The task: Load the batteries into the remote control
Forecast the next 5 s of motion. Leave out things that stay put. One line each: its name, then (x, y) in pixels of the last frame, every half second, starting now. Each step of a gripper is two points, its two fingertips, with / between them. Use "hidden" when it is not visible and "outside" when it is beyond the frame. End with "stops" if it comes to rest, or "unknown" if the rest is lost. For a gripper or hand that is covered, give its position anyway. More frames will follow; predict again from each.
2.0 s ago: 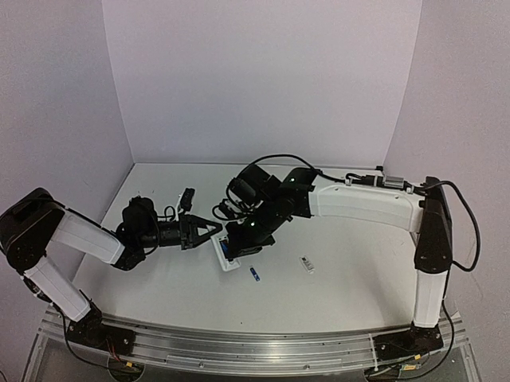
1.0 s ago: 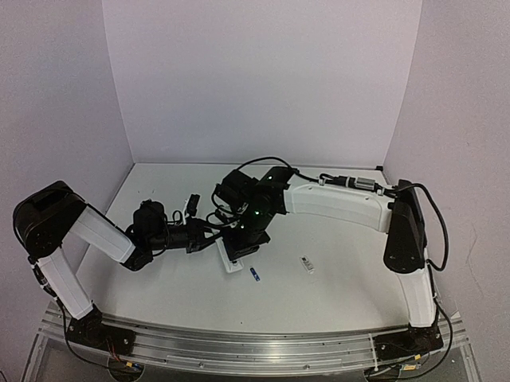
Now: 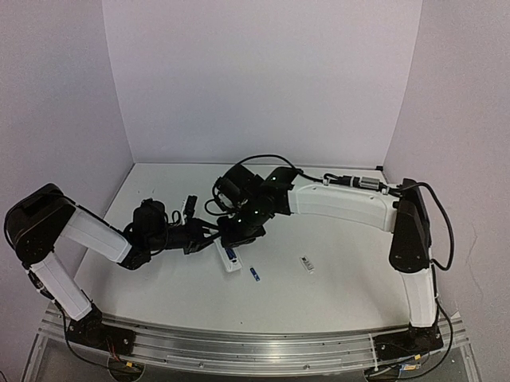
white remote control: (226, 247) (228, 241) (231, 238) (231, 238) (232, 239) (231, 238) (230, 238) (230, 239) (228, 241) (218, 237) (204, 237)
blue battery: (229, 253) (231, 247) (233, 243) (230, 243) (231, 245) (231, 243) (230, 243) (231, 245) (229, 248) (218, 244) (205, 244)
robot's left gripper: (222, 234)/(224, 232) (223, 228)/(225, 225) (228, 224)/(229, 222) (226, 221)/(226, 219) (228, 224)/(228, 221) (228, 224)/(228, 221) (227, 224)/(227, 220) (228, 226)/(228, 223) (227, 228)/(228, 225) (216, 222)/(218, 221) (199, 220)/(201, 220)
robot's right gripper: (224, 243)/(230, 242) (221, 237)/(232, 234) (226, 227)/(241, 221) (249, 247)/(256, 238) (245, 246)/(248, 241) (241, 250)/(243, 245) (238, 247)/(241, 244) (231, 247)/(233, 244) (229, 245)/(231, 244) (242, 222)/(256, 211) (259, 245)/(281, 234)

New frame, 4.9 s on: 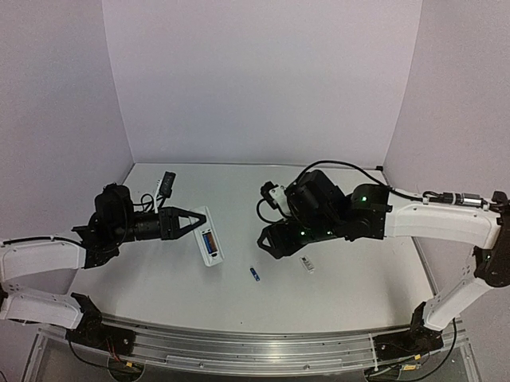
white remote control: (206, 236) (200, 238) (197, 244) (196, 245) (196, 246) (195, 245) (203, 243) (208, 234) (209, 228) stops
blue battery: (206, 244) (200, 246) (198, 251) (197, 253) (197, 254) (196, 253) (204, 248) (209, 239) (210, 233) stops
blue battery: (255, 274) (255, 274) (255, 274) (255, 274) (255, 274) (256, 273) (248, 235) (227, 214) (218, 221) (213, 225) (212, 227)
robot's left gripper: (203, 220)/(204, 219) (195, 220)/(197, 220) (193, 227)/(195, 227) (192, 229)/(194, 229) (192, 230)/(194, 230) (191, 229)/(193, 228) (197, 230)/(199, 228) (202, 215)/(203, 212) (202, 209)/(202, 206) stops
robot's right gripper: (259, 242)/(281, 230) (257, 260)/(278, 251) (249, 263)/(267, 255) (248, 266)/(258, 262) (250, 271)/(257, 268) (254, 272)/(255, 271) (250, 237)/(251, 237) (214, 209)/(215, 208) (207, 217)/(208, 216) stops

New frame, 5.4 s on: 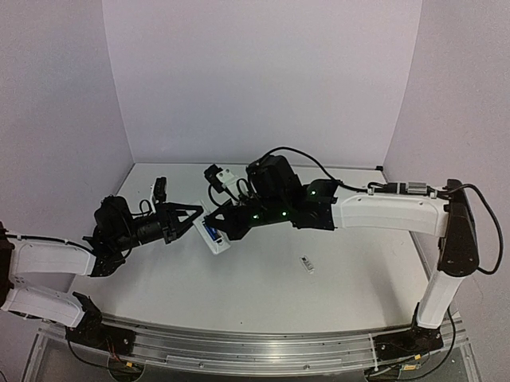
white remote control: (210, 228) (208, 229) (208, 230) (207, 230) (208, 227) (206, 223) (205, 219) stops
blue battery: (210, 232) (209, 233) (208, 234) (208, 234) (209, 232) (207, 228) (206, 223) (204, 221) stops
blue battery: (212, 228) (212, 231) (212, 232) (211, 232) (211, 230) (210, 226) (209, 221) (206, 218) stops
robot's left gripper: (201, 213)/(201, 210) (199, 215)/(199, 211) (198, 216)/(199, 213) (199, 216)/(199, 212) (200, 212)/(200, 209) (199, 212)/(200, 209) (198, 205)/(198, 201) (194, 204)/(194, 199) stops
robot's right gripper: (209, 220)/(210, 220) (209, 225)/(210, 224) (210, 228)/(211, 227) (208, 228)/(212, 225) (208, 224)/(210, 222) (208, 223)/(210, 222) (202, 204)/(204, 203) (201, 204)/(203, 203) (204, 210)/(205, 209) (205, 215)/(206, 214) (203, 210)/(205, 208)

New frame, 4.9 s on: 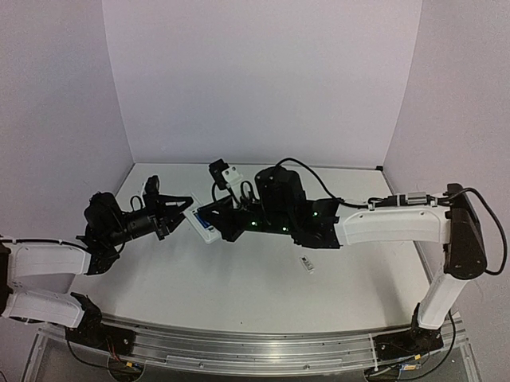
robot's right gripper: (203, 212)/(205, 210) (202, 210)/(207, 207) (198, 215)/(208, 208) (199, 218)/(217, 209) (203, 224)/(226, 216) (210, 204)/(235, 210) (214, 200)/(239, 215) (206, 191)/(231, 209) (201, 199)/(224, 216) stops

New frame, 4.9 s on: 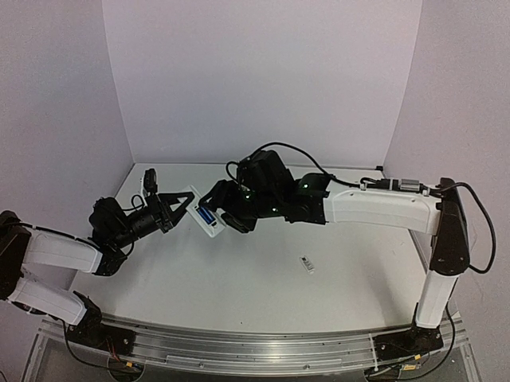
white remote control: (202, 212) (204, 214) (203, 211) (203, 206) (204, 196) (203, 195) (206, 197) (206, 199) (205, 201) stops
blue battery: (203, 216) (204, 219) (203, 215) (203, 209) (204, 198) (203, 198) (206, 200) (207, 202) (205, 205) stops
blue battery: (207, 214) (208, 216) (207, 212) (206, 206) (207, 196) (206, 195) (210, 198) (210, 200) (209, 203) stops
robot's left gripper: (192, 198)/(192, 195) (193, 201)/(193, 198) (192, 198)/(191, 194) (193, 192)/(192, 187) (194, 182)/(193, 177) (193, 183)/(193, 179) (197, 185)/(197, 181) stops
robot's right gripper: (202, 202)/(222, 217) (201, 204)/(219, 219) (200, 200)/(215, 213) (203, 195)/(212, 204) (208, 190)/(216, 197) (209, 193)/(221, 200) (206, 193)/(222, 201) (205, 192)/(220, 202) (205, 192)/(218, 203) stops

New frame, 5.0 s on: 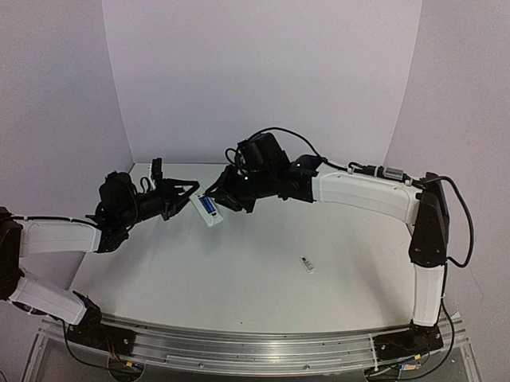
white remote control: (204, 203) (206, 203) (204, 202) (200, 200) (198, 197) (197, 198) (198, 202) (204, 216) (205, 217) (211, 223) (236, 252)
robot's left gripper: (196, 188)/(197, 184) (197, 190)/(198, 185) (195, 190)/(196, 185) (192, 186)/(193, 181) (191, 181)/(192, 178) (192, 180)/(192, 178) (192, 187)/(193, 184) (195, 204)/(196, 199) (196, 208)/(198, 204) (181, 221)/(192, 200) (154, 251)/(172, 231)
robot's right gripper: (207, 195)/(215, 201) (210, 197)/(217, 201) (209, 202)/(218, 205) (203, 200)/(215, 202) (197, 206)/(213, 207) (199, 211)/(219, 211) (226, 221)/(245, 216) (197, 233)/(215, 213) (200, 235)/(215, 219) (216, 237)/(224, 226) (258, 278)/(260, 265)

